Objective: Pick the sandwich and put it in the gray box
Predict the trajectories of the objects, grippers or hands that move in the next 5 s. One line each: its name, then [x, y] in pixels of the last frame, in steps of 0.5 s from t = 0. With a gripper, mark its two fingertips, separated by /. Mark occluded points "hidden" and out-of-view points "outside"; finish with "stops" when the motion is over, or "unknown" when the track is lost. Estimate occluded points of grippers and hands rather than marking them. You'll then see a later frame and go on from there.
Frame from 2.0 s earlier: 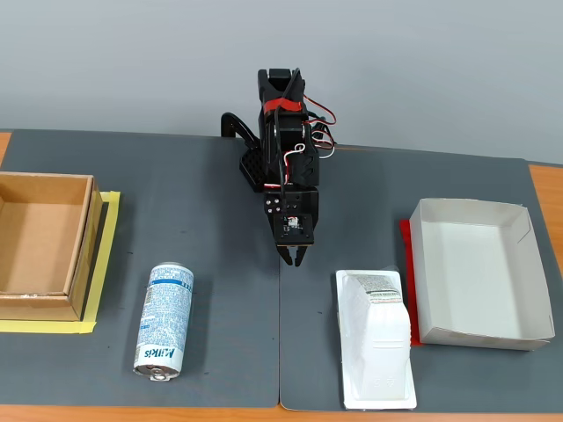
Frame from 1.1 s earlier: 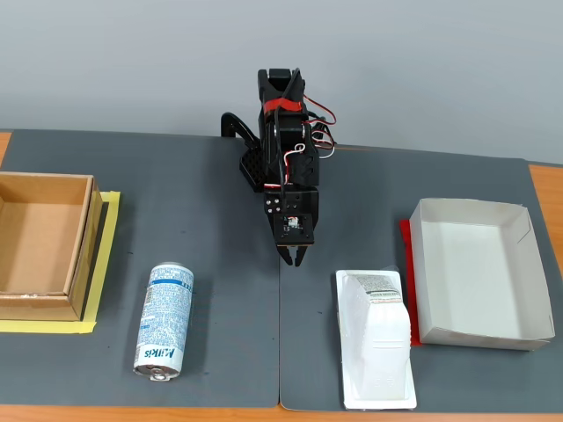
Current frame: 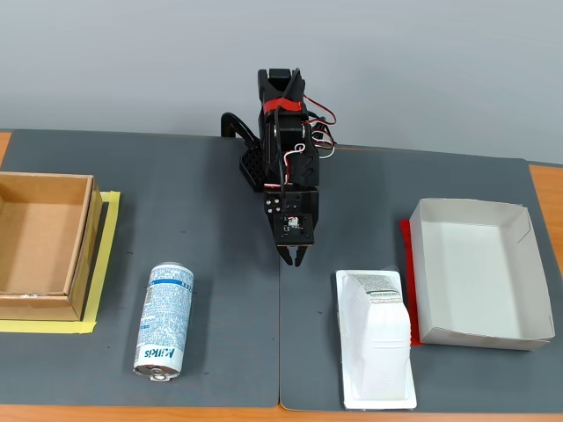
gripper: [294, 266]/[294, 266] [307, 260]/[307, 260] [343, 254]/[342, 254] [387, 256]/[387, 256] [400, 273]/[399, 274] [403, 287]/[402, 287] [385, 288]/[384, 288] [385, 290]/[358, 297] [392, 289]/[366, 299] [394, 296]/[369, 307] [404, 306]/[380, 317]

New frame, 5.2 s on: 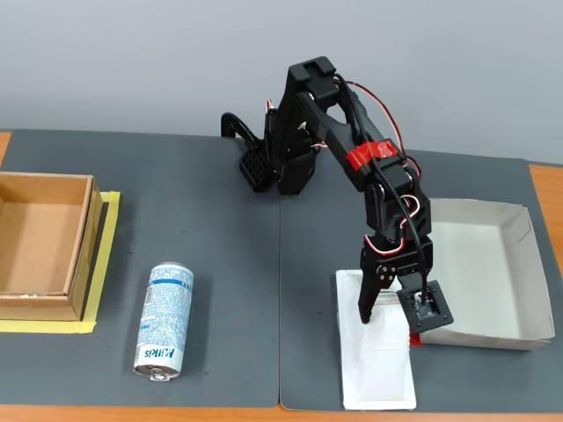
white packaged sandwich: [376, 338] [374, 340] [372, 340] [373, 341] [389, 326] [424, 303] [463, 284] [502, 266] [500, 277] [498, 289] [495, 296]
gripper: [402, 307]/[377, 318] [381, 309]/[356, 318] [377, 308]/[366, 312] [379, 307]/[370, 310] [389, 286]/[380, 290] [422, 241]/[414, 246] [463, 214]/[456, 220] [503, 226]/[499, 233] [515, 239]/[510, 246] [515, 239]/[501, 260] [515, 239]/[494, 270]

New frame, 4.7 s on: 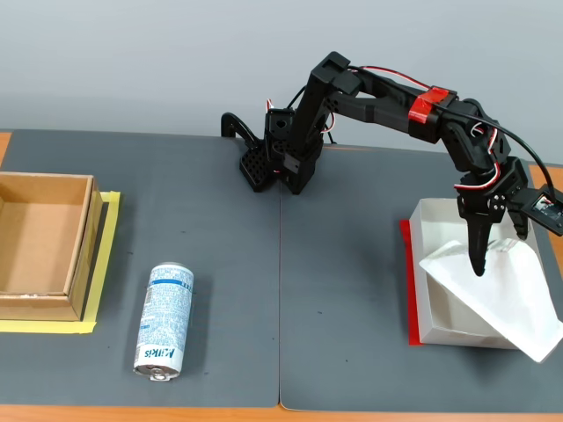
gripper: [515, 239]/[494, 270] [515, 239]/[494, 270] [514, 234]/[501, 252] [483, 241]/[482, 241] [397, 241]/[397, 241] [345, 240]/[345, 240] [320, 243]/[320, 244] [307, 254]/[306, 254] [289, 263]/[288, 263] stops

